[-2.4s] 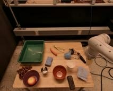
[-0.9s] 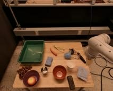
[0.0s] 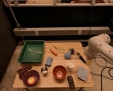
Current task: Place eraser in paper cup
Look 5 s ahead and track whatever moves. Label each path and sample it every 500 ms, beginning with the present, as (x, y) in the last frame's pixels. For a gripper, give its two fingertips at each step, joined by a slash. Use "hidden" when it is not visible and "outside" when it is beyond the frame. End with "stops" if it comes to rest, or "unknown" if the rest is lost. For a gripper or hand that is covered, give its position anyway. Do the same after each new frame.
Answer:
robot's right gripper: (87, 64)/(85, 54) (87, 64)/(85, 54) (92, 68)/(85, 56) (96, 70)/(86, 59) (90, 72)/(79, 64) (89, 79)/(77, 73) (88, 79)/(76, 74) (80, 80)/(68, 78) (78, 80)/(68, 80) (76, 81)/(67, 83) (76, 83)/(66, 86)

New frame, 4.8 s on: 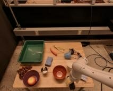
black eraser: (71, 83) (71, 83) (71, 82) (73, 80) (76, 74) (77, 70) (77, 68) (76, 66) (76, 66) (77, 66) (76, 65)
robot's right gripper: (76, 81)/(67, 84) (76, 85)/(67, 88) (73, 87)/(70, 87) (73, 85)/(73, 85) (77, 79)/(76, 79) (78, 71)/(78, 71) (78, 70)/(77, 70) (77, 71)/(76, 72) (77, 72)/(76, 72) (78, 71)/(77, 71) (77, 70)/(76, 70)

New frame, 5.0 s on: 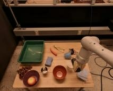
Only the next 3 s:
black eraser: (76, 65) (73, 64) (73, 63) (73, 63) (73, 63) (72, 63) (71, 63)
robot's right gripper: (77, 70)/(76, 70) (74, 68)/(74, 69) (74, 67)/(73, 67) (74, 67)/(74, 67) (74, 67)/(73, 67) (76, 67)/(70, 68) (78, 66)/(67, 67)

